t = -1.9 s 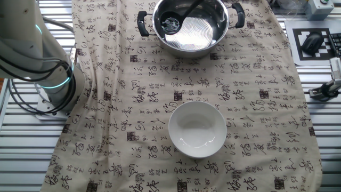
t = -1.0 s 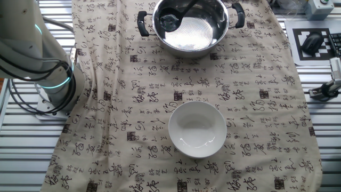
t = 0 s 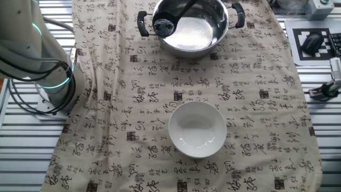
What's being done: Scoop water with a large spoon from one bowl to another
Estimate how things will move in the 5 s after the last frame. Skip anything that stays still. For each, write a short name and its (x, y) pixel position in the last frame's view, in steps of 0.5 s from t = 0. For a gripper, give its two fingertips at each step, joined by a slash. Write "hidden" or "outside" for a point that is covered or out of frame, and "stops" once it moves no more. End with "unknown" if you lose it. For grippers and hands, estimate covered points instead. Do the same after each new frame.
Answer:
black ladle: (177, 15) (177, 15) (177, 14) (177, 14) (178, 14) (179, 16) (182, 22) (186, 29) (190, 36) stops
gripper: outside outside outside outside outside outside outside (213, 1)/(216, 8) (215, 10)/(217, 17) stops

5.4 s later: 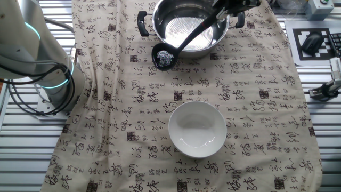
black ladle: (191, 36) (192, 41) (199, 53) (204, 60) (205, 62) (204, 62) (204, 64) (209, 70) (216, 80) (221, 86) (223, 88)
gripper: (215, 10)/(218, 17) (216, 16)/(219, 23) (223, 28)/(226, 35) (231, 36)/(234, 44) (230, 36)/(233, 44) (230, 36)/(234, 44) (230, 37)/(233, 44) (235, 47)/(239, 54) (246, 58)/(250, 66) stops

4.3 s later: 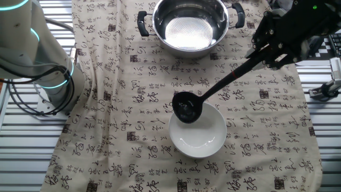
black ladle: (221, 85) (222, 87) (224, 89) (226, 91) (230, 96) (229, 96) (229, 97) (229, 99) (222, 104) stops
gripper: (248, 59)/(253, 67) (248, 59)/(252, 67) (248, 60)/(253, 67) (253, 68)/(257, 75) (255, 73)/(260, 80) (254, 73)/(259, 80) (255, 73)/(259, 80) (253, 77)/(257, 84) (242, 83)/(247, 90) stops

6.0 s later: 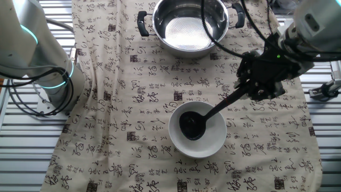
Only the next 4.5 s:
black ladle: (218, 108) (217, 108) (216, 109) (215, 113) (219, 121) stops
gripper: (235, 90)/(239, 97) (232, 91)/(236, 98) (232, 91)/(236, 98) (231, 89)/(237, 99) (231, 87)/(239, 100) (234, 79)/(241, 92) (241, 67)/(244, 73) (242, 70)/(242, 70) (243, 69)/(243, 69) (244, 72)/(244, 72)

